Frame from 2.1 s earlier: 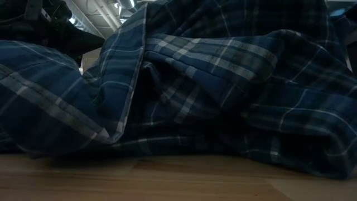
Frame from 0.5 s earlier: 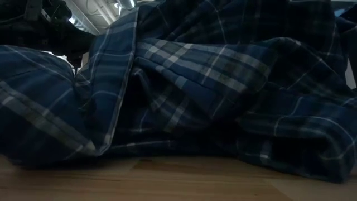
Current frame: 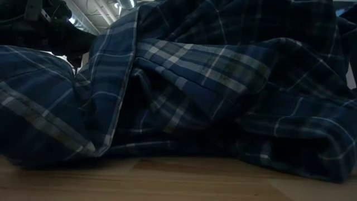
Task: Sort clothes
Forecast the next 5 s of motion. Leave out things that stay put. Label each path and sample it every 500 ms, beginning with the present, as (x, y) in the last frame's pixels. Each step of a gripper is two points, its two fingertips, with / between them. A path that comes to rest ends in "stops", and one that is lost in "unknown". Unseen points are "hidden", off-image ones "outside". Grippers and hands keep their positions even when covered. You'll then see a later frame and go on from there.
blue plaid shirt: (182, 92) (182, 92) (181, 94) (176, 98) (173, 98) (169, 90) (150, 69) (133, 45) (145, 42) (162, 61) (162, 77)
robot's right gripper: outside outside (218, 54)/(189, 46) (207, 90)/(179, 74) (197, 87)/(186, 80) (174, 14)/(173, 14) outside outside outside outside (157, 7)/(158, 6)

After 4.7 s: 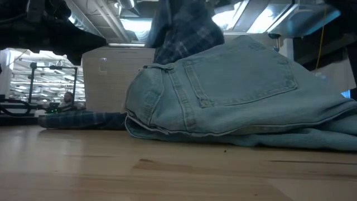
blue plaid shirt: (167, 70) (159, 83) (159, 84) (159, 87) (159, 87) (159, 87) (159, 88) (163, 83) (171, 67) (174, 45) (176, 40)
robot's left gripper: (105, 41)/(105, 41) (105, 41)/(105, 41) (105, 40)/(105, 40) (105, 45)/(105, 45) (105, 48)/(105, 48) (105, 48)/(105, 48) (105, 48)/(105, 48) (105, 48)/(105, 48) (105, 47)/(105, 47) stops
robot's right gripper: outside (153, 28)/(154, 26) (159, 18)/(162, 11) (195, 6)/(192, 3) (216, 15)/(206, 11) (204, 53)/(190, 38) (183, 65)/(170, 49) (183, 63)/(177, 56) outside outside outside

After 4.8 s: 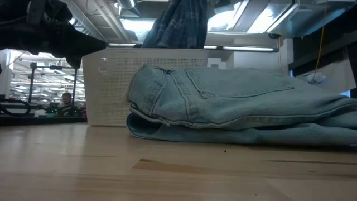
robot's left gripper: (105, 44)/(105, 44) (105, 42)/(105, 42) (105, 43)/(105, 43) (105, 42)/(105, 42) (105, 42)/(105, 42) (105, 42)/(105, 42) (105, 42)/(105, 42) (106, 42)/(106, 42) (106, 43)/(106, 43) (105, 50)/(105, 50) (103, 60)/(103, 60)
robot's right gripper: outside outside (154, 50)/(154, 50) (153, 44)/(155, 39) outside outside (273, 19)/(256, 12) (306, 71)/(286, 59) (293, 84)/(282, 69) (309, 98)/(291, 85) (306, 99)/(289, 85)

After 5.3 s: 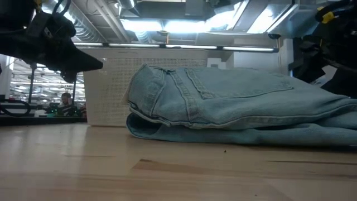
light blue jeans: (242, 107) (242, 107) (242, 107) (242, 107) (242, 107) (242, 107) (243, 107) (248, 107) (248, 107) (249, 107) (253, 107)
robot's left gripper: (102, 65)/(102, 65) (100, 64)/(100, 64) (99, 41)/(99, 41) (123, 66)/(123, 66) (136, 80)/(136, 73) (134, 85)/(136, 68) (159, 93)/(164, 78) (143, 98)/(145, 81) (157, 85)/(162, 66) (178, 106)/(186, 92) (193, 102)/(200, 94)
robot's right gripper: (302, 96)/(287, 83) (302, 109)/(288, 96) (290, 99)/(281, 86) (288, 106)/(280, 91) (285, 109)/(277, 93) stops

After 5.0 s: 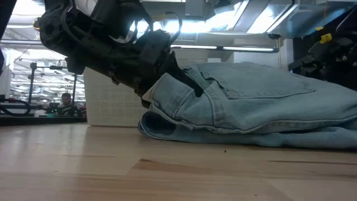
light blue jeans: (253, 107) (253, 107) (252, 107) (251, 103) (250, 99) (250, 95) (249, 90) (239, 66) (234, 63) (229, 83) (221, 96)
robot's left gripper: (193, 102)/(200, 94) (194, 101)/(199, 96) (195, 101)/(195, 101) (196, 97)/(196, 96) (197, 83)/(197, 83) (197, 82)/(197, 81) (199, 59)/(199, 58) (190, 4)/(191, 3) outside (169, 35)/(168, 33) (159, 59)/(159, 53)

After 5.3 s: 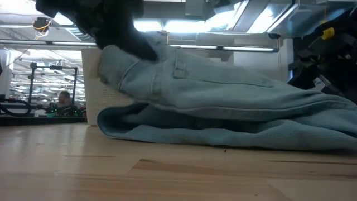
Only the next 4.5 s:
light blue jeans: (222, 100) (219, 107) (218, 107) (218, 108) (225, 99) (231, 91) (228, 98) (226, 104) (225, 109) (225, 109)
robot's left gripper: (155, 67)/(156, 58) (121, 64)/(122, 53) (118, 81)/(119, 66) (124, 102)/(127, 91) (131, 123)/(138, 116) (137, 116)/(143, 107) (137, 115)/(143, 107) (117, 91)/(115, 76) (119, 56)/(110, 35) (137, 87)/(135, 76)
robot's right gripper: (283, 106)/(274, 89) (282, 105)/(273, 87) (281, 104)/(272, 87) (280, 103)/(271, 86) (280, 110)/(267, 91) (276, 54)/(255, 40) (284, 50)/(261, 35) (294, 60)/(269, 46) (308, 86)/(286, 71) (303, 122)/(282, 109)

